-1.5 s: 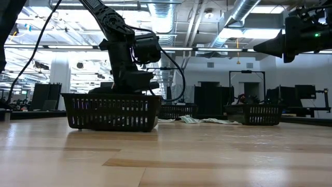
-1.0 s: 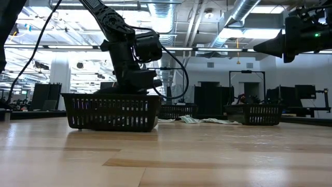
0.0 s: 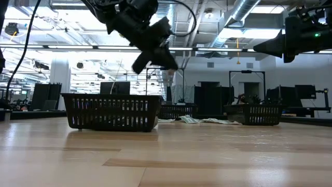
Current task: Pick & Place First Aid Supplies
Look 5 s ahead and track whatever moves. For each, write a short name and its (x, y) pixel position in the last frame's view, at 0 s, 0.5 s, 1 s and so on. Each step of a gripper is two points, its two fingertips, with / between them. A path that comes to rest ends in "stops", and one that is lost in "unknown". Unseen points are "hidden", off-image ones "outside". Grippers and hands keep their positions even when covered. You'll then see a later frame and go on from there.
robot's left gripper: (177, 68)/(177, 68) (182, 56)/(182, 56) (180, 67)/(180, 67) (174, 81)/(174, 81) (173, 81)/(173, 81) (164, 77)/(165, 77) (141, 78)/(141, 77) (145, 75)/(145, 75) (149, 90)/(149, 89) (148, 91)/(148, 90) (149, 103)/(148, 102)

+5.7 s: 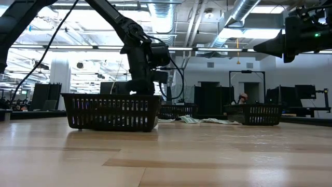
white gauze packet: (160, 120) (159, 120) (159, 120) (158, 119) (158, 116) (155, 95) (152, 67) (132, 60) (116, 59) (112, 75) (110, 94)
robot's left gripper: (149, 114)/(147, 115) (148, 114)/(147, 115) (148, 118)/(146, 119) (147, 119)/(145, 120) (147, 118)/(147, 118) (152, 96)/(152, 96) (153, 65)/(153, 65) (133, 56)/(133, 56) (113, 52)/(113, 51) (112, 71)/(112, 70) (115, 70)/(117, 66)

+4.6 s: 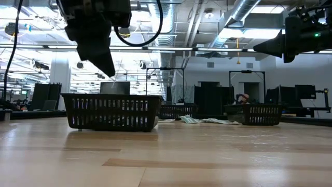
white gauze packet: (112, 79) (110, 98) (109, 105) stops
robot's left gripper: (111, 72)/(111, 71) (119, 65)/(120, 60) (132, 39)/(133, 34) (143, 47)/(145, 44) (142, 59)/(144, 58) (152, 81)/(153, 80) (159, 93)/(160, 92) (166, 89)/(167, 88) (165, 109)/(167, 108) (162, 117)/(164, 117) (159, 120)/(160, 120)

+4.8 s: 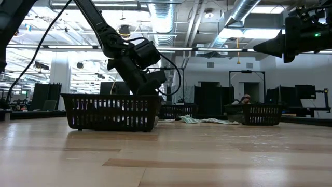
small wrapped bandage: (167, 121) (167, 121) (167, 121) (167, 121) (167, 121) (167, 121) (166, 121) (166, 120) (163, 112) (158, 86) (131, 91)
robot's left gripper: (160, 118)/(162, 118) (159, 120)/(160, 119) (165, 103)/(167, 102) (173, 104)/(174, 103) (168, 115)/(169, 114) (167, 118)/(169, 117) (163, 124)/(165, 123) (163, 125)/(163, 125) (165, 113)/(165, 113) (161, 86)/(161, 86) (124, 88)/(124, 88)

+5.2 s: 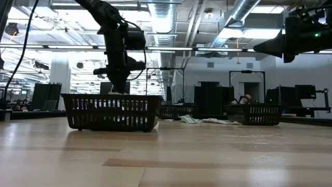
robot's left gripper: (121, 94)/(121, 94) (122, 95)/(125, 95) (144, 89)/(149, 87) (169, 84)/(171, 83) (172, 101)/(174, 101) (164, 103)/(166, 104) (160, 108)/(164, 109) (158, 114)/(162, 114) (156, 119)/(160, 120) (158, 120)/(161, 121) (159, 120)/(160, 120)

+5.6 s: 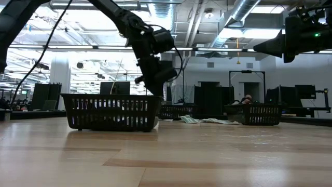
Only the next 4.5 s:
small wrapped bandage: (164, 120) (164, 120) (164, 120) (164, 120) (165, 120) (164, 118) (162, 115) (155, 97) (133, 87) hidden
robot's left gripper: (162, 101)/(162, 101) (159, 105)/(161, 105) (156, 112)/(161, 112) (158, 114)/(161, 114) (157, 119)/(160, 119) (157, 121)/(159, 121) (156, 120)/(156, 120) (157, 97)/(157, 97) (129, 85)/(129, 85) (114, 97)/(115, 97)

